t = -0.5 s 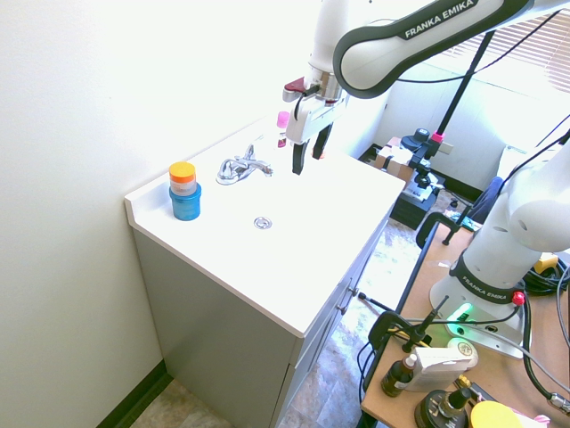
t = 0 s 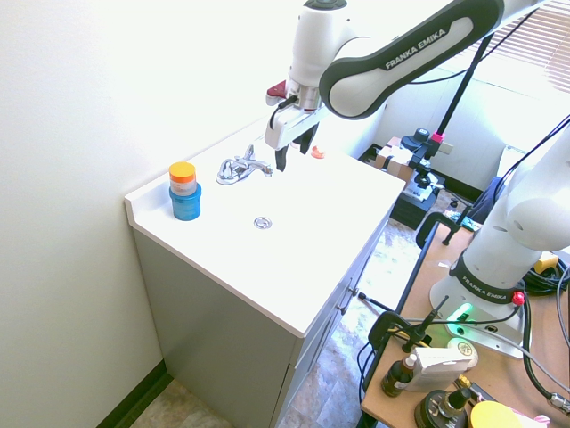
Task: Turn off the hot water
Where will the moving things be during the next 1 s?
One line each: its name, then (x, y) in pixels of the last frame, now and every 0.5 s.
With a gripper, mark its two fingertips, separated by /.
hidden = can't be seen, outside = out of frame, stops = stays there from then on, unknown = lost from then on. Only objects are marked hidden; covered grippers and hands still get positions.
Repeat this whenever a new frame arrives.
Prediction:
robot gripper: (281, 170)/(303, 153) (251, 160)/(275, 142) (247, 160)/(271, 142)

